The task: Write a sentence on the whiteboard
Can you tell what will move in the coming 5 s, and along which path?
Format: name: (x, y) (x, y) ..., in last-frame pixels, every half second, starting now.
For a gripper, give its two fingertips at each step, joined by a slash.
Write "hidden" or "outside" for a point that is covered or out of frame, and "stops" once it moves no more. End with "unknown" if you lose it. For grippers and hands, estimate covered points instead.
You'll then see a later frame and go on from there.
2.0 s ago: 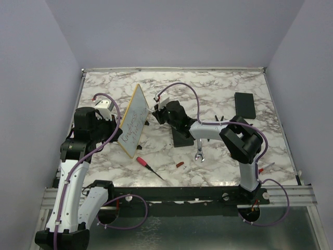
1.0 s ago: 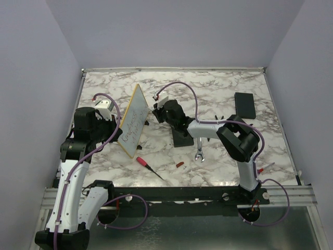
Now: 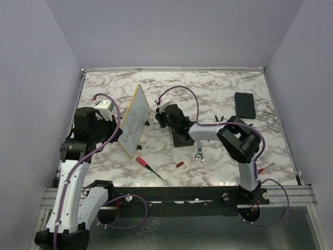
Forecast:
white marker: (159, 116) (158, 113) (158, 113) (158, 113) (160, 113) (170, 111) (181, 112) (201, 118) (224, 118) (225, 118) (222, 119)
robot's left gripper: (122, 131)/(122, 131) (122, 131)/(122, 131) (122, 131)/(122, 131) (122, 131)/(122, 131) (122, 131)/(122, 131) (117, 130)/(124, 131) (96, 112)/(117, 113) (126, 89)/(143, 94) (176, 130)/(186, 138) (177, 157)/(184, 163) (177, 158)/(182, 164)
robot's right gripper: (156, 116)/(157, 116) (155, 114)/(156, 113) (155, 113)/(156, 113) (155, 114)/(155, 113) (155, 114)/(155, 114) (165, 109)/(165, 109) (178, 108)/(179, 108) (201, 114)/(202, 114) (221, 113)/(222, 113) (219, 117)/(220, 117) (218, 117)/(219, 117)

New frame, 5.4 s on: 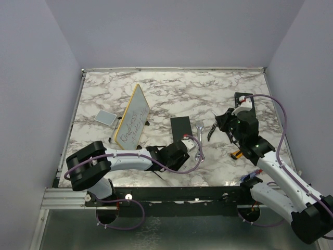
white marker: (221, 120) (217, 125) (213, 130) (200, 147) (197, 151) (197, 152) (196, 153) (195, 153) (193, 153) (189, 154) (186, 154)
red marker cap: hidden hidden (175, 134) (175, 148) (178, 156) (180, 158) (180, 158) (181, 158) (180, 159) (178, 158) (175, 159)
robot's left gripper: (176, 161)/(180, 166) (179, 163)/(179, 163) (174, 137)/(174, 137) (170, 151)/(170, 151) (176, 158)/(176, 158) (177, 159)/(177, 159) (177, 160)/(177, 160) (177, 160)/(177, 160) (177, 160)/(177, 160) (175, 161)/(175, 161) (172, 160)/(172, 160)
robot's right gripper: (218, 117)/(219, 117) (217, 118)/(217, 118) (205, 129)/(205, 129) (203, 147)/(203, 147) (202, 150)/(202, 150) (201, 151)/(201, 151) (201, 151)/(201, 151) (200, 151)/(200, 151) (199, 151)/(199, 151) (192, 153)/(192, 153) (186, 154)/(187, 154)

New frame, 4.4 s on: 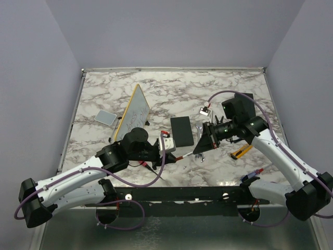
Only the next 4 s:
white marker: (189, 154) (186, 154) (182, 157) (176, 161) (177, 162) (180, 161) stops
red marker cap: (178, 158) (175, 159) (172, 162) (166, 166) (166, 167) (170, 166) stops
robot's left gripper: (177, 160)/(177, 160) (173, 160)/(173, 160) (169, 163)/(169, 163) (165, 167)/(165, 167) (163, 162)/(164, 164) (166, 137)/(175, 153) (166, 119)/(179, 131) (143, 85)/(161, 89) (84, 89)/(105, 82)
robot's right gripper: (194, 152)/(194, 152) (188, 154)/(188, 154) (182, 157)/(182, 157) (176, 162)/(176, 162) (174, 159)/(174, 158) (188, 148)/(189, 148) (183, 153)/(190, 152) (196, 124)/(211, 123) (225, 106)/(243, 109)

